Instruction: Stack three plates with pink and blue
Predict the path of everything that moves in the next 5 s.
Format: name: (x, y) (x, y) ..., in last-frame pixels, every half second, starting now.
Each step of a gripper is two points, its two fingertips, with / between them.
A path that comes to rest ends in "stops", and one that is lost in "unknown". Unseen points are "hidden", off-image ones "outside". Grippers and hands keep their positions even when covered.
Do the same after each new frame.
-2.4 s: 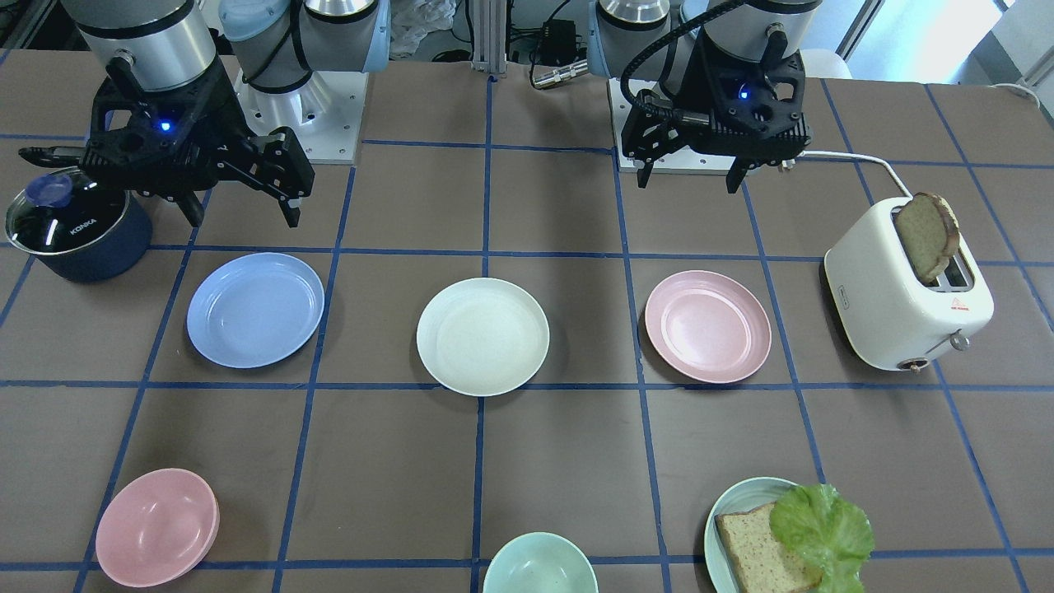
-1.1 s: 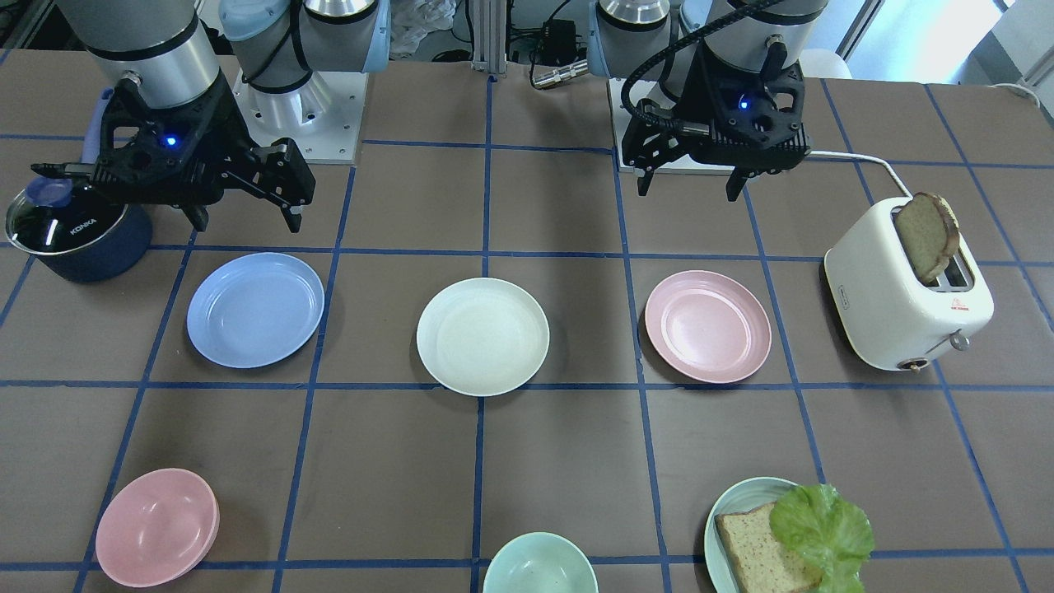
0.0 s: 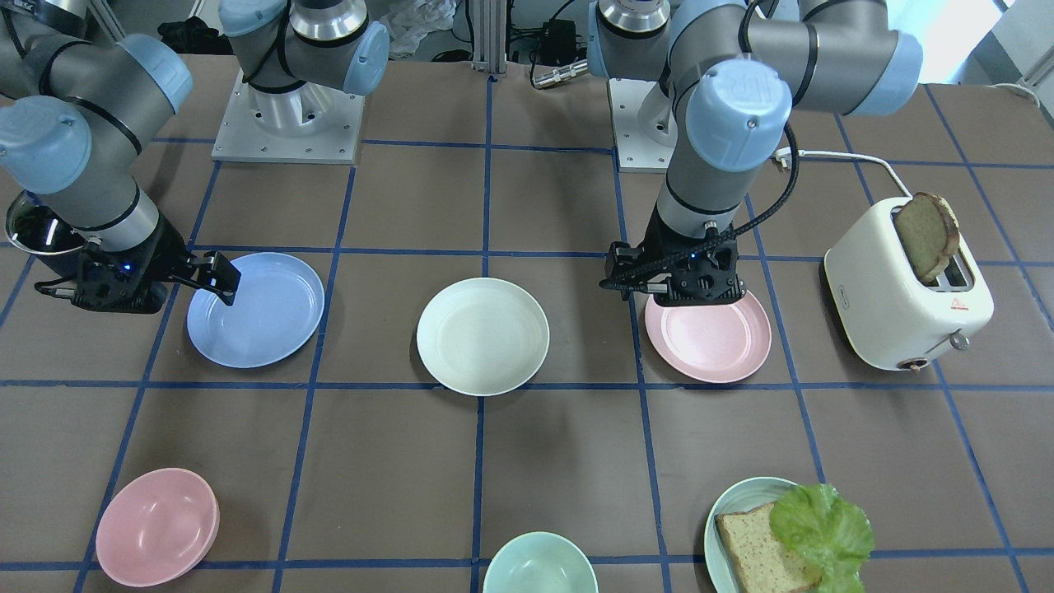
blue plate: (255, 310) (255, 310) (255, 310) (255, 310) (255, 310) (251, 313) (242, 318) (228, 317) (220, 316) stops
pink plate: (708, 326) (708, 326) (708, 326) (709, 326) (712, 326) (717, 327) (723, 328) (725, 326) (707, 330) (666, 339) (613, 335)
robot's left gripper: (689, 289)/(624, 292) (678, 323)/(645, 329) (670, 337)/(640, 344) (667, 333)/(639, 342) (668, 334)/(643, 342) (675, 340)/(659, 345) (668, 342)/(665, 344) (669, 338)/(666, 339) (646, 335)/(643, 336) (594, 342)/(591, 343) (541, 344)/(538, 345)
robot's right gripper: (230, 301)/(168, 298) (219, 303)/(162, 302) (216, 305)/(165, 306) (215, 308)/(169, 309) (219, 311)/(182, 314) (202, 314)/(192, 315) (183, 316)/(181, 316) (163, 314)/(161, 315) stops

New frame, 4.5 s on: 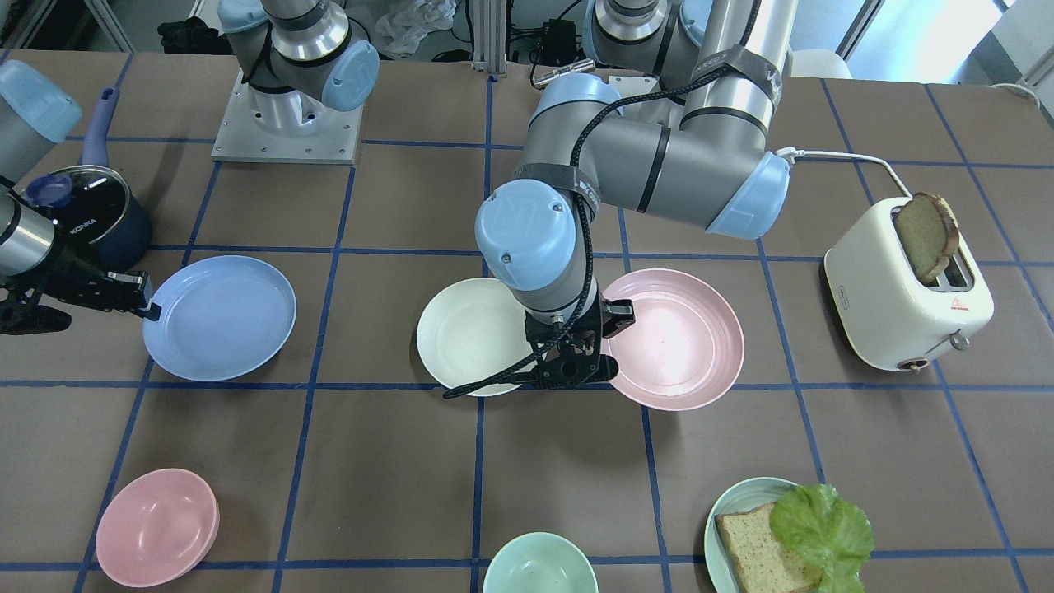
pink plate: (670, 339) (617, 336) (567, 336) (518, 338) (486, 336) stops
robot's left gripper: (598, 342)/(595, 343) (547, 345)/(544, 345) (475, 338)/(472, 339) (436, 347)/(434, 347) (424, 353)/(421, 354) (420, 340)/(418, 340) (424, 334)/(422, 335) (418, 342)/(416, 343) (418, 343)/(416, 344) (428, 339)/(417, 343) (438, 331)/(386, 353)
robot's right gripper: (159, 315)/(156, 315) (158, 315)/(156, 315) (150, 317)/(147, 317) (141, 316)/(139, 316) stops

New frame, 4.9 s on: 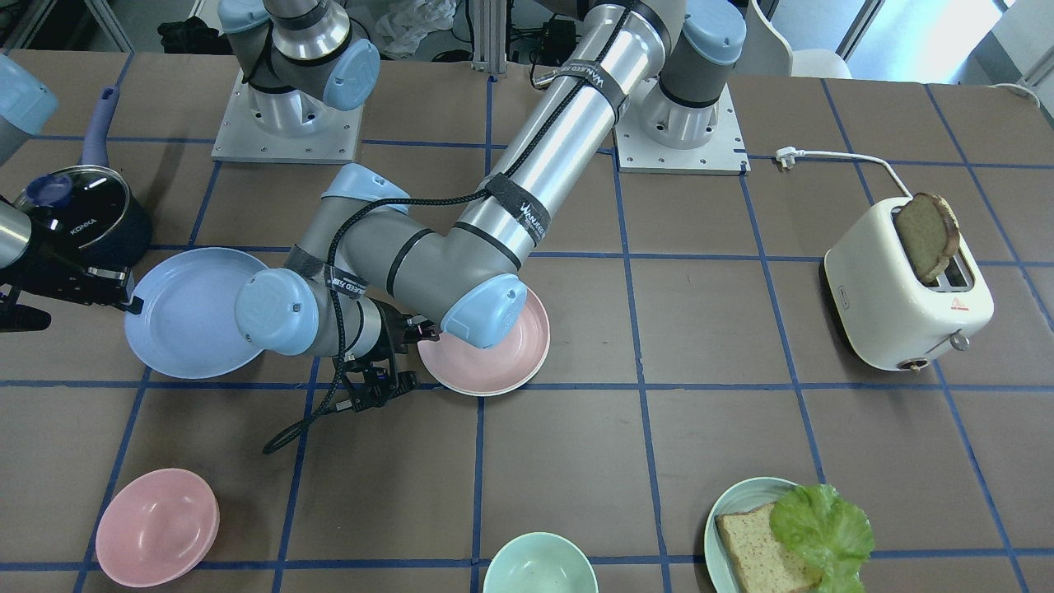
blue plate: (201, 313) (220, 323) (259, 331) (340, 334) (404, 333) (440, 326) (472, 321) (481, 333) stops
robot's left gripper: (438, 334)/(398, 351) (431, 327)/(366, 353) (487, 324)/(408, 345) (593, 308)/(508, 322) (677, 301)/(586, 311) (721, 288)/(627, 296) (732, 268)/(636, 275) (710, 267)/(623, 272) (706, 225)/(625, 231) (694, 199)/(616, 203) (700, 191)/(624, 195)
robot's right gripper: (139, 309)/(137, 309) (136, 314)/(133, 314) (198, 325)/(195, 324) (272, 317)/(269, 317) (362, 306)/(359, 306) (408, 298)/(405, 297) (413, 295)/(410, 294) (419, 299)/(406, 296) (373, 330)/(313, 324) (290, 300)/(210, 298) (274, 233)/(185, 235)

